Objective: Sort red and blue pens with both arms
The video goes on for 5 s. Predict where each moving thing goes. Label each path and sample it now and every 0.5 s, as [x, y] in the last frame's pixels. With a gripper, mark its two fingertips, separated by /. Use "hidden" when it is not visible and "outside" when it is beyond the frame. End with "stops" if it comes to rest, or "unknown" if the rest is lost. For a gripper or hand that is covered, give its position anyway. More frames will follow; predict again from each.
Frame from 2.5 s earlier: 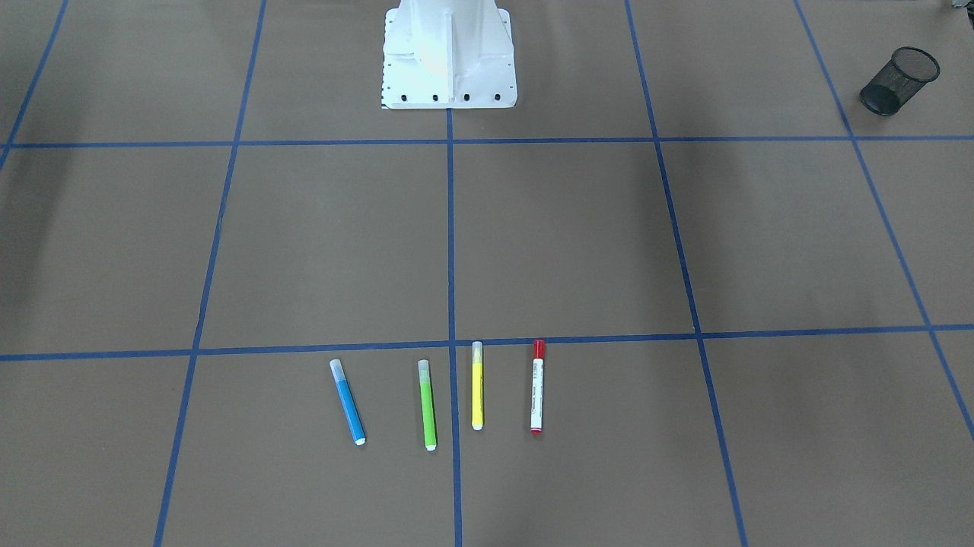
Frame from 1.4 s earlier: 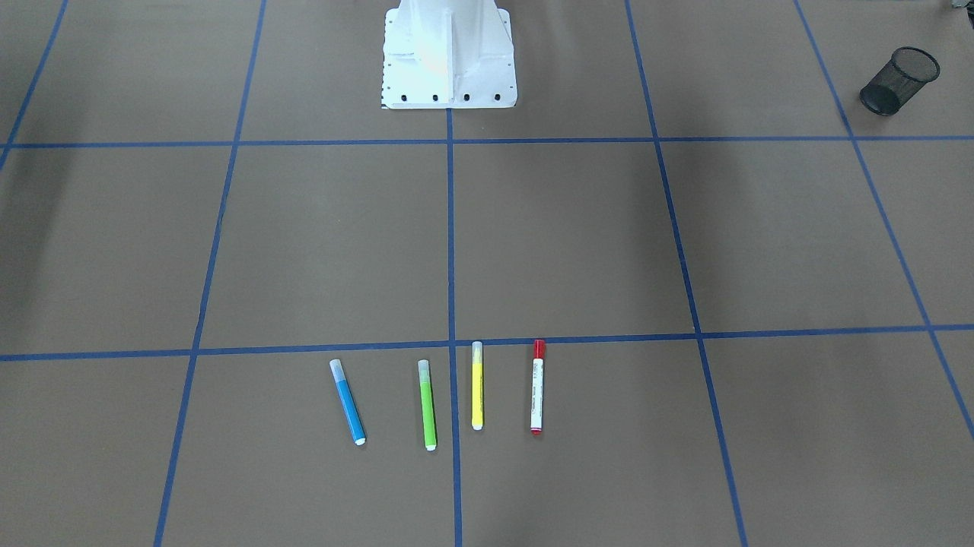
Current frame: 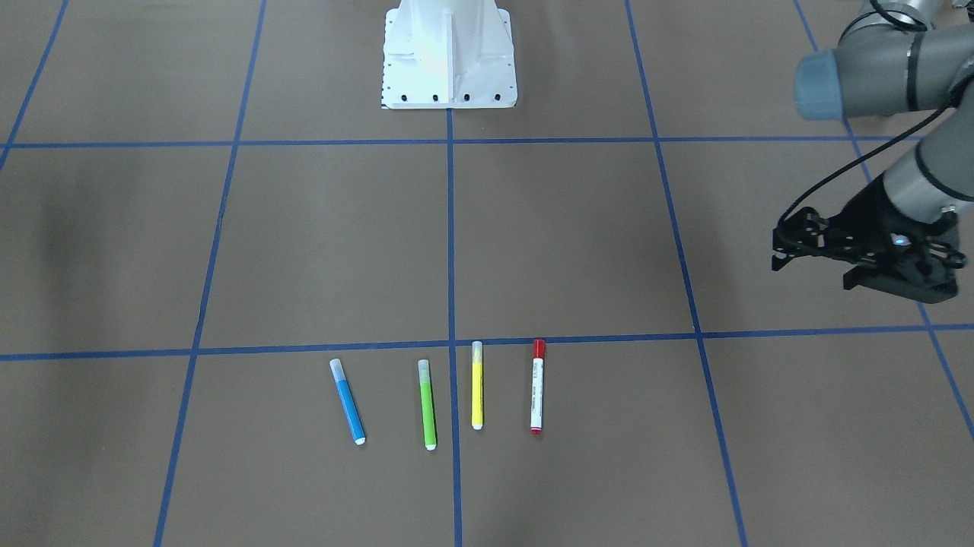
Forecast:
robot's left gripper: [843, 284]/[777, 266] [709, 303]/[646, 292] [628, 338]/[567, 329] [592, 363]/[535, 356] [575, 366]/[526, 359] [562, 364]/[521, 358] [555, 362]/[518, 357] [551, 360]/[516, 355] [549, 358]/[517, 354] [543, 356]/[522, 353] [536, 356]/[526, 355]
robot's right gripper: outside [20, 300]/outside [110, 305]/[41, 321] [156, 329]/[87, 344] [175, 342]/[106, 356] [181, 345]/[112, 359] stops

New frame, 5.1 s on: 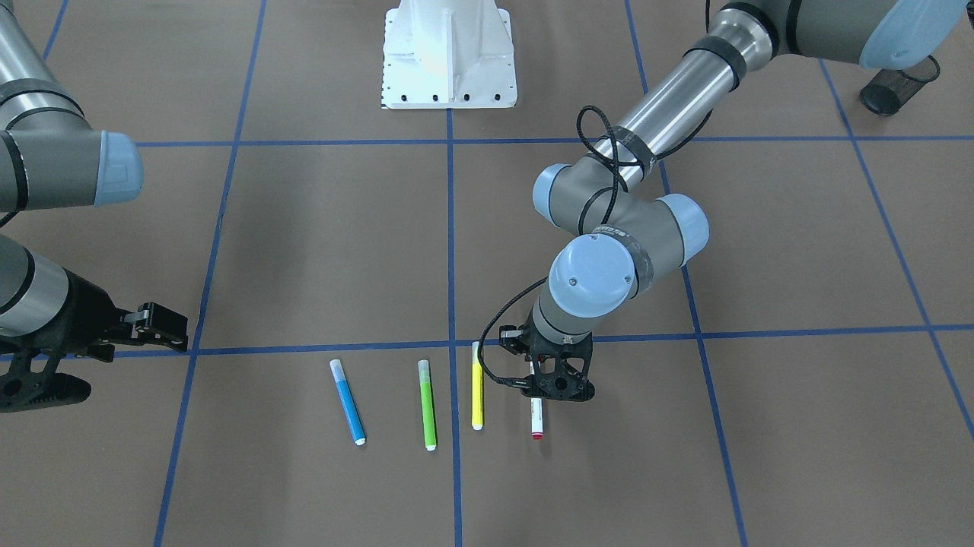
red and white marker: [537, 391] [564, 397] [609, 396] [700, 387] [814, 392] [832, 393] [850, 395] [861, 391] [867, 386] [878, 377] [911, 349]
robot's left gripper: [536, 358]/[526, 357] [557, 362]/[546, 361] [592, 356]/[581, 357] [689, 339]/[678, 341] [801, 346]/[790, 346] [818, 346]/[807, 347] [827, 348]/[816, 348] [840, 342]/[829, 343] [845, 339]/[833, 340] [847, 336]/[836, 337] [874, 315]/[863, 316]
robot's right gripper: [184, 345]/[115, 356] [195, 356]/[128, 361] [263, 388]/[196, 397] [314, 394]/[247, 407] [339, 387]/[278, 402] [348, 369]/[298, 388] [351, 361]/[309, 379] [350, 360]/[315, 376] [347, 362]/[321, 374] [342, 366]/[331, 370] [340, 367]/[330, 371]

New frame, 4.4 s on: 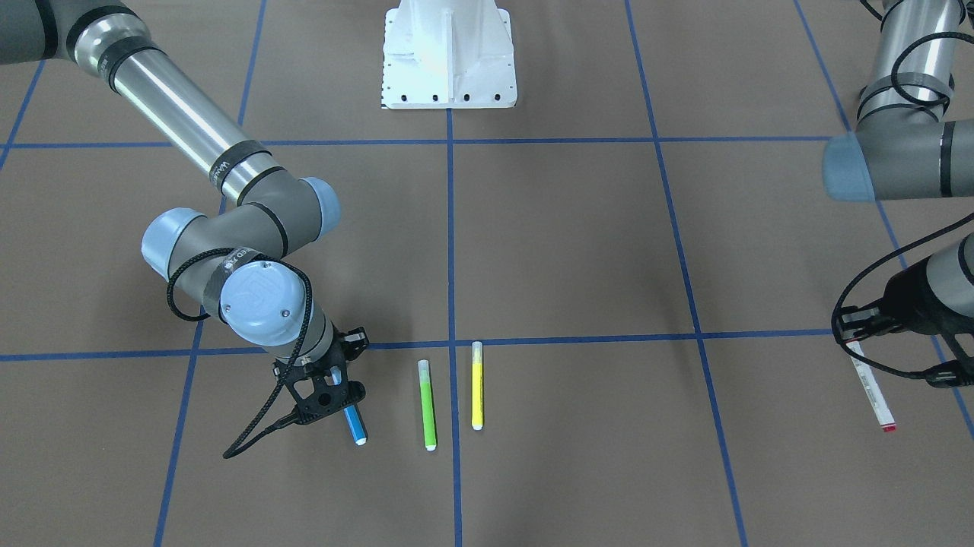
red and white marker: [871, 383] [904, 355] [925, 337] hidden hidden hidden hidden hidden [961, 45] [939, 34] [923, 47]
blue marker: [348, 401] [341, 408] [307, 418] [225, 437] [178, 448] hidden hidden hidden hidden hidden hidden
robot's left gripper: [847, 336]/[835, 337] [863, 324]/[852, 325] [939, 275]/[927, 275] outside outside outside outside [968, 47]/[966, 53] [940, 30]/[940, 37] [920, 20]/[920, 27] [916, 22]/[917, 29]
robot's right gripper: [345, 364]/[328, 372] [342, 367]/[332, 371] [315, 379]/[305, 383] [238, 398]/[225, 401] [134, 396]/[120, 400] [1, 390]/outside outside outside outside outside outside

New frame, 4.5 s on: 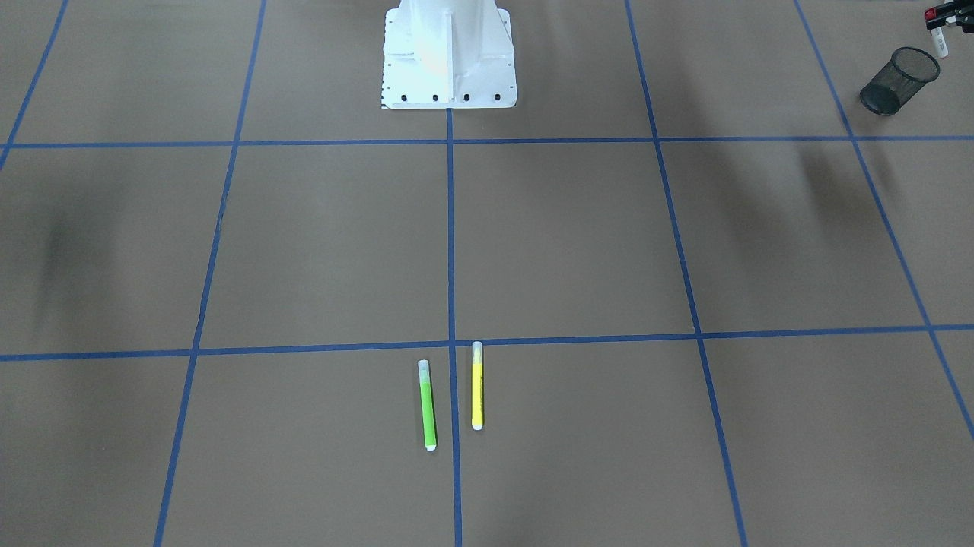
red and white marker: [937, 33] [922, 48] [907, 63] [899, 71] stops
robot's left gripper: [919, 20]/[920, 27] [916, 22]/[917, 29] [915, 23]/[917, 33] [925, 16]/[932, 49] [964, 41]/outside outside outside outside stops

